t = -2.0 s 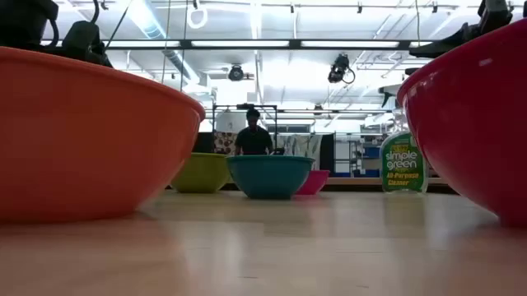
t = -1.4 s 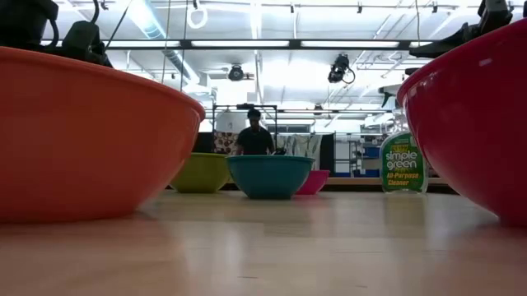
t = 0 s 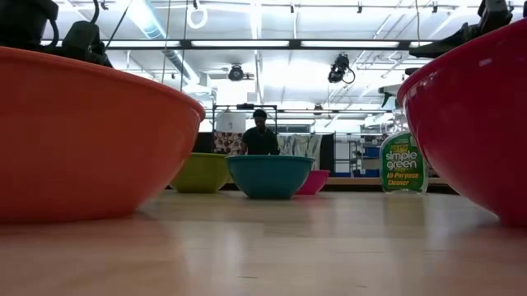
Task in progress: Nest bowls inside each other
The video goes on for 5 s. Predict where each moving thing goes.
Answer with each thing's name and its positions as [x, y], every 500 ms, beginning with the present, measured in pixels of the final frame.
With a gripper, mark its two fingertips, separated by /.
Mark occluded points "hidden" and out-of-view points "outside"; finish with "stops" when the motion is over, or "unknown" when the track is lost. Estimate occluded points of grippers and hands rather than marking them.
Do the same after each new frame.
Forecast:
orange bowl: [81, 132] [81, 132] [81, 132] [81, 132] [81, 132] [81, 132] [81, 132] [81, 132] [81, 132] [81, 132] [99, 131]
robot's left gripper: [147, 103]/[148, 95] [147, 103]/[148, 95] [151, 52]/[150, 38] [148, 43]/[147, 29] [175, 21]/[177, 9] [178, 34]/[182, 22] [176, 10]/outside outside stops
robot's right gripper: [413, 56]/[410, 72] [413, 56]/[410, 72] [429, 14]/[423, 33] [433, 5]/[423, 25] [379, 4]/[376, 23] [295, 18]/[295, 36] outside/[235, 21] outside/[178, 14] [189, 90]/[227, 127] [184, 117]/[219, 145] [208, 141]/[211, 143]

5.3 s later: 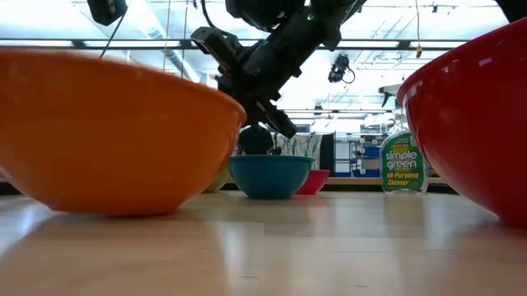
orange bowl: [110, 130] [142, 43] [428, 4] hidden hidden hidden hidden hidden hidden hidden hidden
large red bowl: [487, 122] [487, 122] [487, 122] [473, 119] stops
lime green bowl: [194, 172] [194, 172] [194, 172] [194, 172] [194, 172] [194, 172] [187, 169] [180, 166] [220, 138] [329, 73] hidden
robot's left gripper: outside outside outside [208, 25]/[212, 11] [209, 92]/[216, 85] [186, 115]/[193, 112] [184, 130]/[184, 136] [178, 171]/[176, 178] [195, 134]/[195, 134] [315, 40]/[315, 39] outside
robot's right gripper: [204, 136]/[205, 136] [211, 59]/[211, 60] [368, 2]/[368, 2] [446, 94]/[442, 99] [466, 54]/[454, 69] [309, 42]/[307, 50] [288, 66]/[289, 75] [292, 53]/[293, 64] [308, 41]/[309, 52] [350, 49]/[354, 55] [358, 45]/[363, 51]

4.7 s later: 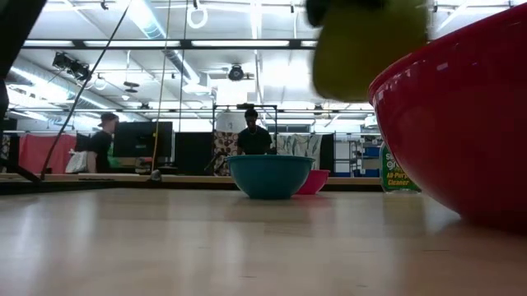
teal bowl: [270, 176] [270, 176] [270, 176] [270, 176] [271, 176] [271, 176] [271, 176] [313, 127] [382, 44] [459, 21] [486, 48]
robot's left gripper: [379, 5]/[380, 5] outside outside [286, 127]/[281, 122] [261, 166]/[255, 166] [271, 136]/[269, 137] [255, 163]/[252, 162] [256, 154]/[255, 154] [311, 2]/[311, 2] outside outside
robot's right gripper: [356, 51]/[361, 56] [358, 42]/[363, 49] [357, 40]/[362, 48] [355, 33]/[360, 42] [355, 30]/[360, 40] [350, 26]/[355, 36] [350, 25]/[355, 35] [348, 23]/[353, 34] [348, 26]/[353, 35] [350, 31]/[354, 39] [352, 34]/[356, 42]

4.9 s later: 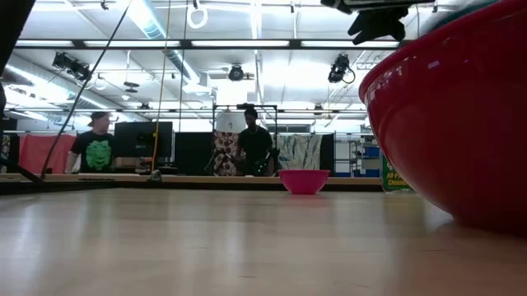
small pink bowl: [304, 181] [304, 181] [304, 181] [305, 181] [312, 173] [362, 90] [423, 35] [474, 16] hidden hidden hidden
robot's left gripper: outside [351, 36]/[365, 19] [276, 56]/[281, 46] [241, 43]/[246, 32] [240, 39]/[245, 27] [241, 41]/[246, 29] [246, 55]/[252, 44] [247, 52]/[253, 40] [246, 46]/[251, 33] stops
robot's right gripper: [352, 34]/[356, 42] [345, 52]/[350, 60] [314, 110]/[316, 114] [306, 174]/[309, 170] [309, 176]/[309, 175] [342, 116]/[342, 116] outside outside outside outside outside

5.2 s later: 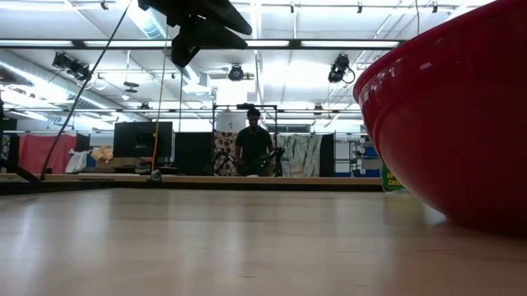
robot's left gripper: [246, 46]/[251, 34] [255, 18]/[259, 1] outside [167, 49]/[169, 36] [152, 70]/[154, 58] [146, 85]/[149, 73] [146, 86]/[148, 77] stops
robot's right gripper: outside outside outside [372, 21]/[369, 35] [391, 63]/[389, 76] [403, 95]/[400, 107] [397, 99]/[396, 109] stops

